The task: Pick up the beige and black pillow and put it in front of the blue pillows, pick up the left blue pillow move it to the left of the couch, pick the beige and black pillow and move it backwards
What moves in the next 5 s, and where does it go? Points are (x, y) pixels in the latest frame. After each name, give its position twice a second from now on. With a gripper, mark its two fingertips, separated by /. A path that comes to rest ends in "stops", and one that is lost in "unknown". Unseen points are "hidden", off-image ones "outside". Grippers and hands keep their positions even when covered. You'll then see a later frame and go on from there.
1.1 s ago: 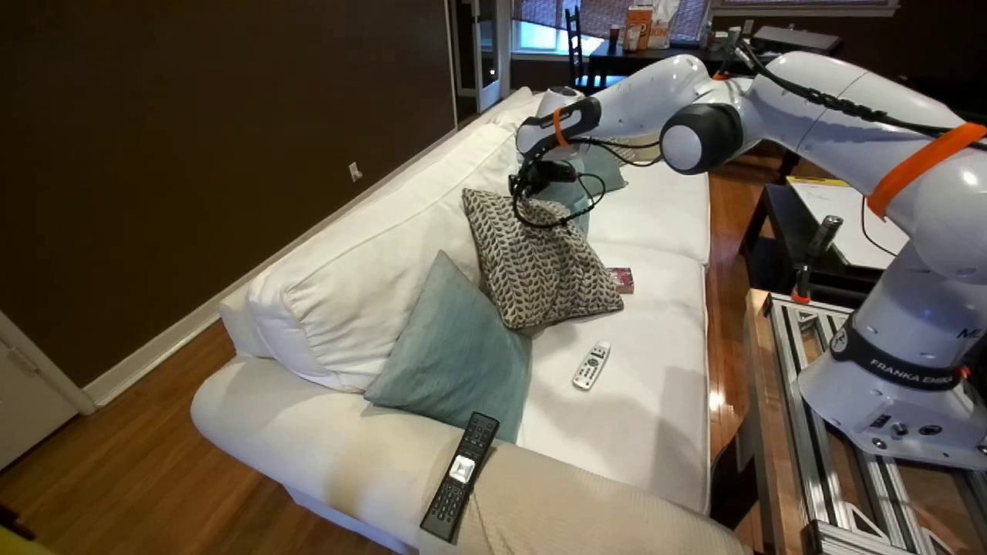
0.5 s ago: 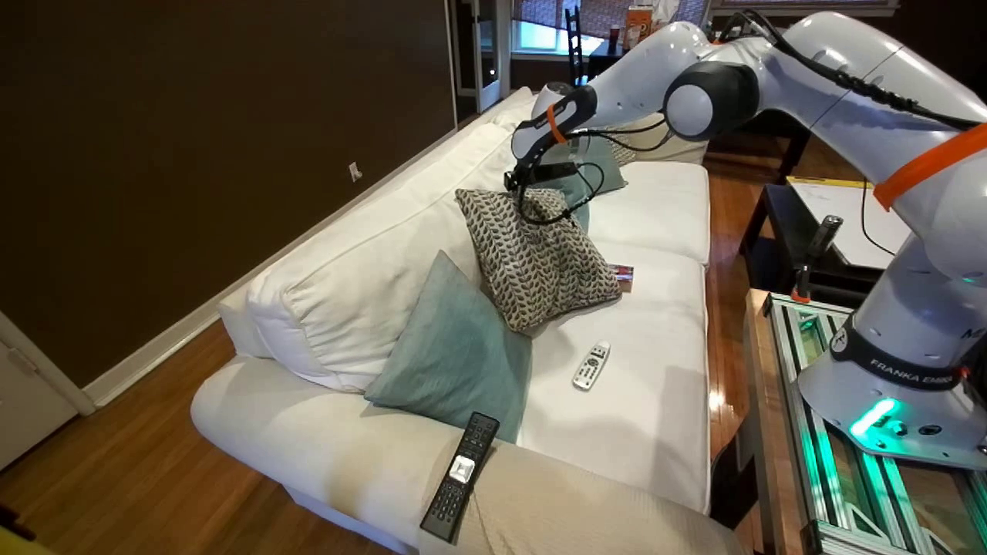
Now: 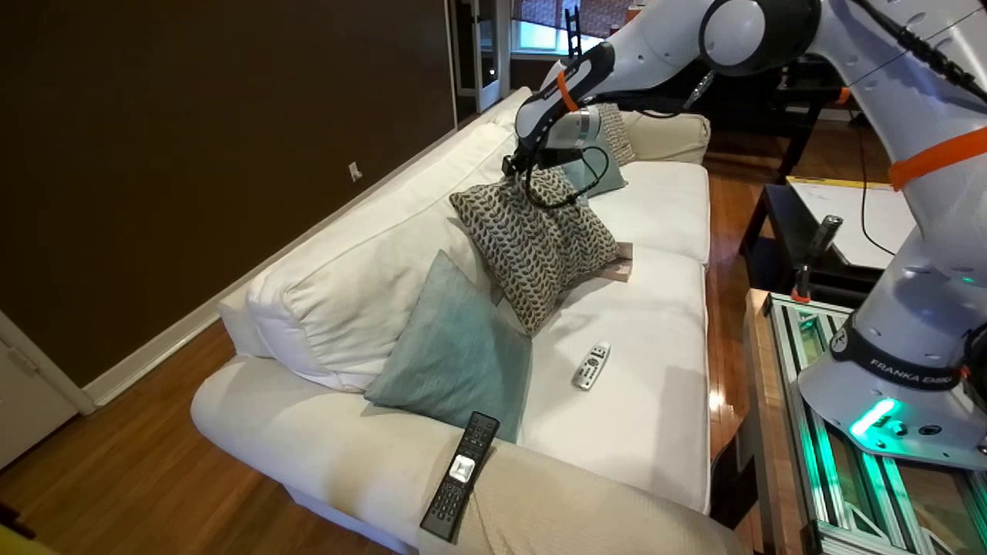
gripper: (515, 178)/(512, 179) (515, 177)/(512, 178) (522, 171)/(514, 173) (526, 151)/(504, 151) (545, 140)/(520, 136) (584, 144)/(562, 147) (591, 140)/(573, 149) (598, 138)/(582, 149) stops

